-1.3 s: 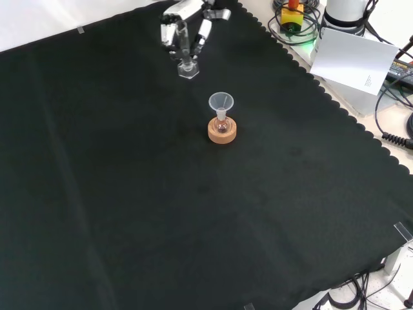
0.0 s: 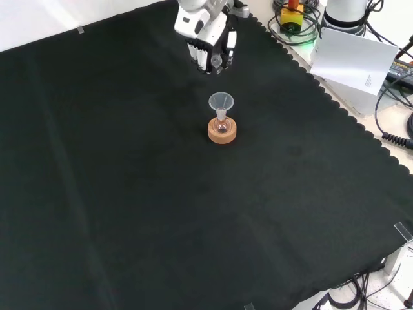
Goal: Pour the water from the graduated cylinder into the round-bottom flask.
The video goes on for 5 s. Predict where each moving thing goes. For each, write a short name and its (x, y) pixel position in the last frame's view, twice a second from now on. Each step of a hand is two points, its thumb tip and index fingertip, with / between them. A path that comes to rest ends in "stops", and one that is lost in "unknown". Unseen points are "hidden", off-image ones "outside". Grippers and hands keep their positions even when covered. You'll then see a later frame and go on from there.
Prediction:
clear graduated cylinder: (216, 61) (216, 64) (217, 66) (217, 66) (217, 66) (217, 66) (217, 65) (217, 64) (218, 65) (219, 67) (220, 68)
white five-fingered robot hand: (226, 65)/(208, 71) (227, 66)/(208, 74) (227, 67)/(208, 77) (227, 68)/(209, 78) (227, 68)/(209, 79) (227, 68)/(209, 80) (227, 67)/(209, 79) (226, 66)/(209, 78) (227, 67)/(210, 79) (229, 68)/(211, 81) (230, 69)/(212, 82)

